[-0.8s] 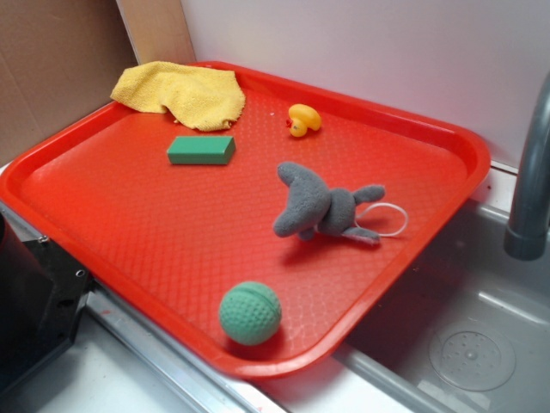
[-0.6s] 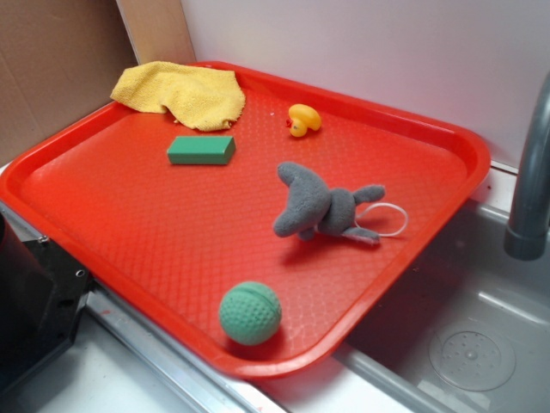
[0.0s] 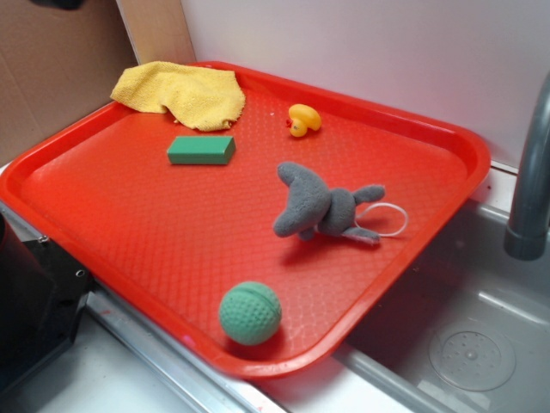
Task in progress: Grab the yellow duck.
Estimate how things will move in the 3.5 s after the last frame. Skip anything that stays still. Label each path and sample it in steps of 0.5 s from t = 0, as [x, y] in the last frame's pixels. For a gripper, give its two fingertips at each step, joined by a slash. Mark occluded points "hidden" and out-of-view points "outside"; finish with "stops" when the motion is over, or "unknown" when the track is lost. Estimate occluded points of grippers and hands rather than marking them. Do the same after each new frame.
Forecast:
yellow rubber duck: [303, 120] [303, 120] [303, 120] [303, 120] [292, 110] [279, 98] [241, 70] [166, 17]
robot's right gripper: [33, 13]/[86, 24] [127, 42]/[194, 47] [199, 78]/[261, 83] [255, 111]/[310, 115] [292, 123]/[336, 130] [300, 125]/[332, 131] [254, 81]/[287, 89] [181, 38]/[217, 43]

